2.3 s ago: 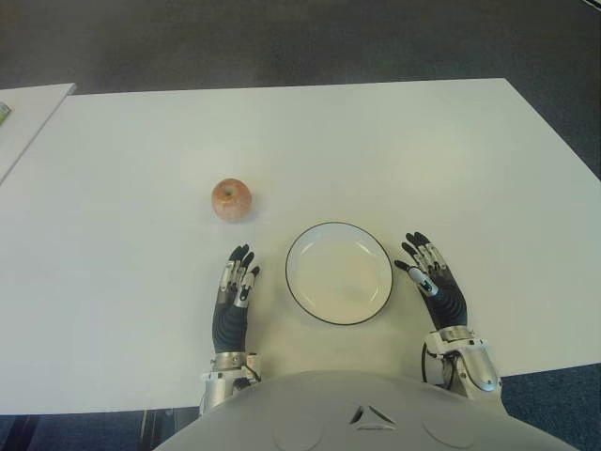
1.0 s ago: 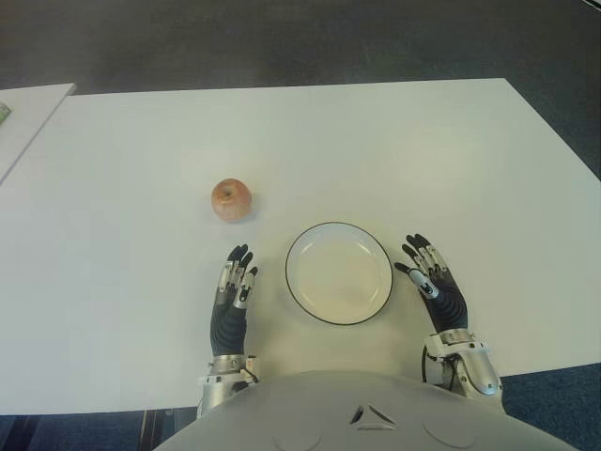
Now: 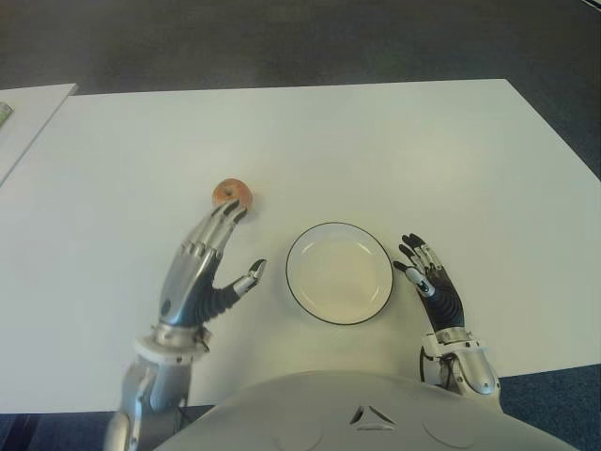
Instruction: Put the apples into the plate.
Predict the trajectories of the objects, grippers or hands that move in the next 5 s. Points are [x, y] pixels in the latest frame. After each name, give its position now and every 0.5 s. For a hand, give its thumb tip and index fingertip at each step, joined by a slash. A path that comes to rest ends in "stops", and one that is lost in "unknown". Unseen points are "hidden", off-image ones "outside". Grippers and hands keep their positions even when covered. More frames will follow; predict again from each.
red apple: [231, 200] [231, 200] [231, 200] [231, 200] [232, 199] [233, 198] [233, 197] [234, 195] [234, 192] [233, 188] [229, 183]
left robot hand: [264, 262]/[245, 210] [257, 230]/[249, 183] [255, 217]/[255, 175] [260, 227]/[261, 189] [260, 227]/[262, 190] [260, 225]/[261, 187] [261, 224]/[263, 186] [262, 222]/[264, 185] [262, 217]/[264, 180] [259, 211]/[260, 172] [252, 205]/[254, 165]
right robot hand: [395, 264]/[405, 237] [393, 265]/[401, 237] [393, 267]/[399, 240] [395, 271]/[400, 243] [395, 273]/[401, 244] [395, 273]/[402, 244] [395, 275]/[404, 245] [395, 277]/[405, 246] [396, 278]/[407, 247] [401, 279]/[412, 248] [406, 280]/[418, 249]

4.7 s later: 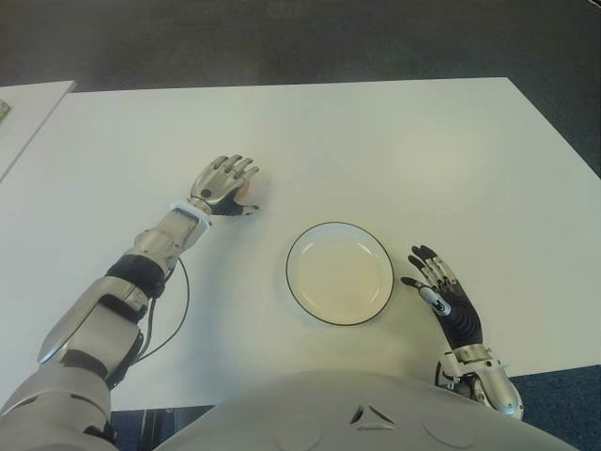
red apple: [231, 186] [227, 180] [221, 178] [212, 178] [207, 179] [205, 179] [218, 179] [230, 165] [233, 103] [237, 108] [303, 197]
left robot hand: [257, 208]/[257, 169] [248, 204]/[252, 163] [236, 197]/[241, 165] [225, 194]/[230, 166] [223, 195]/[224, 165] [223, 197]/[223, 165] [237, 199]/[235, 165] [251, 188]/[246, 148] [260, 135]/[251, 79] [266, 143]/[257, 80] [322, 229]/[328, 168]
right robot hand: [403, 279]/[414, 248] [408, 281]/[420, 250] [421, 278]/[430, 251] [434, 278]/[444, 253] [438, 281]/[450, 256] [438, 284]/[453, 256] [438, 284]/[453, 255] [437, 283]/[453, 254] [435, 278]/[451, 251] [431, 275]/[446, 250] [427, 273]/[441, 248]

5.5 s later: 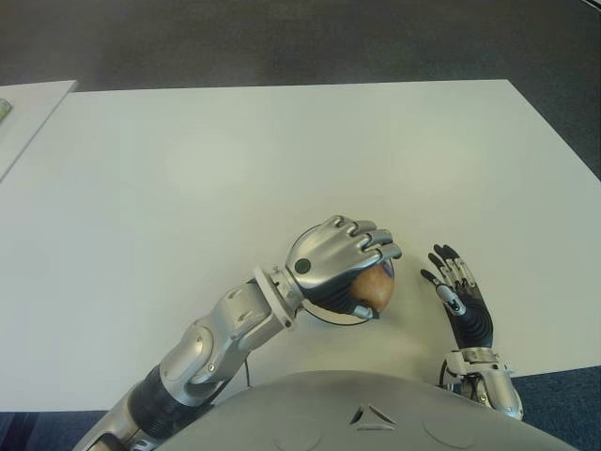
red apple: [369, 286] hidden hidden hidden hidden [353, 241] stops
left robot hand: [377, 316]/[399, 255] [376, 315]/[402, 262] [375, 312]/[402, 264] [375, 305]/[399, 257] [364, 264]/[366, 218] [353, 222]/[333, 179] [304, 191]/[283, 161] [266, 225]/[252, 204] [250, 244]/[237, 225] [248, 252]/[234, 229] [261, 264]/[247, 239]
right robot hand: [423, 272]/[436, 247] [418, 269]/[430, 245] [415, 267]/[427, 244] [414, 265]/[425, 242] [414, 263]/[425, 241] [413, 261]/[424, 239] [411, 259]/[422, 238] [405, 258]/[414, 236] stops

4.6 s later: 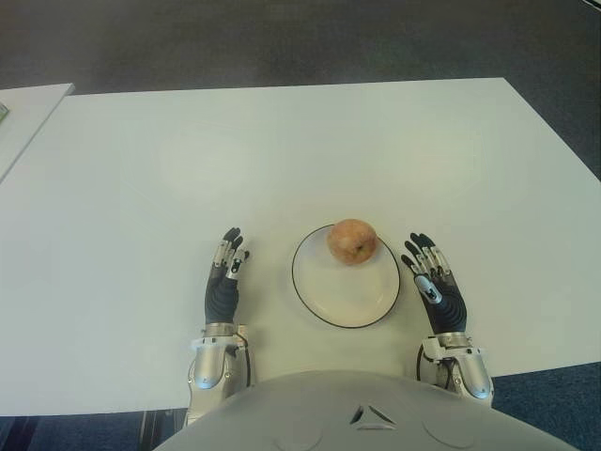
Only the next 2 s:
left robot hand: [248, 254]/[233, 230] [264, 267]/[251, 241] [273, 275]/[262, 249] stops

